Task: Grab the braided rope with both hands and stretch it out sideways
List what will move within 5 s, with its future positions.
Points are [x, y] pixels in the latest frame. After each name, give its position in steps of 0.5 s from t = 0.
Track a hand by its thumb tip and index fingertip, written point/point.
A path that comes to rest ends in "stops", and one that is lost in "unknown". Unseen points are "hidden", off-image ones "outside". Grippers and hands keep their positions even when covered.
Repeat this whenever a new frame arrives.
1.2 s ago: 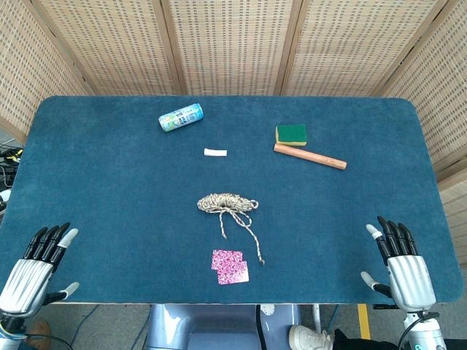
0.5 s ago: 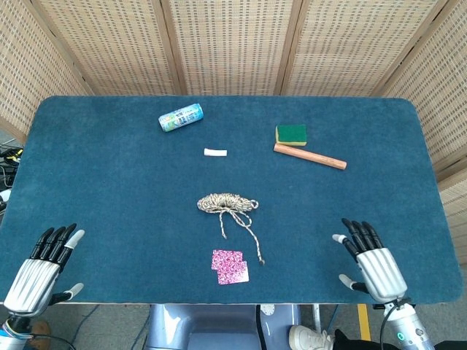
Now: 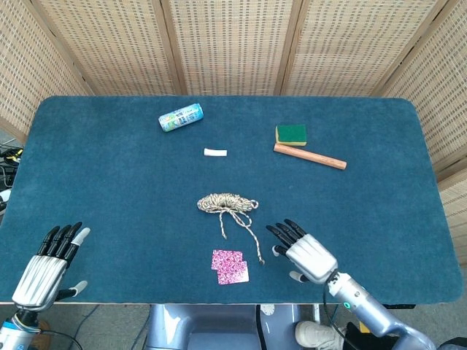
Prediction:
left robot hand: [85, 283]/[88, 230] [86, 281]/[89, 227] [87, 281]/[90, 228] [88, 281]/[91, 228] [88, 281]/[92, 228] [89, 281]/[93, 228] [89, 281]/[93, 228] [92, 279]/[97, 226] [129, 261]/[147, 218] [170, 246]/[191, 218] [202, 238]/[217, 222]
right robot hand: [291, 273]/[275, 252] [263, 264]/[250, 252] [260, 260]/[250, 252] [260, 257]/[254, 251] [259, 255]/[253, 251] [257, 254]/[252, 250] [255, 253]/[251, 250] [259, 244]/[255, 241] [266, 233]/[262, 230] [269, 228]/[265, 225] [268, 227]/[263, 224]

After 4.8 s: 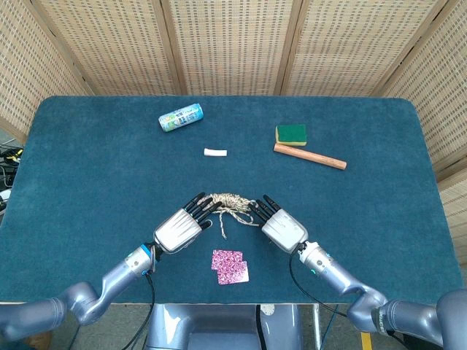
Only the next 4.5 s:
braided rope bundle: [228, 206] [228, 206] [228, 206] [228, 206] [228, 206] [228, 206] [227, 207] [222, 209] [220, 212] [219, 213]
left robot hand: [193, 240]/[210, 223] [215, 234]/[227, 221] [225, 236]/[236, 226] [225, 237]/[235, 225] [226, 237]/[235, 227] [227, 235]/[234, 229] [218, 229]/[223, 223] [179, 211]/[183, 206] [138, 203]/[141, 198] [120, 208]/[129, 184]
right robot hand: [268, 227]/[263, 225] [268, 227]/[263, 224] [269, 226]/[265, 223] [267, 226]/[263, 223] [266, 227]/[263, 224] [267, 227]/[263, 224] [270, 225]/[266, 222] [285, 220]/[282, 216] [315, 215]/[312, 211] [328, 218]/[322, 202]

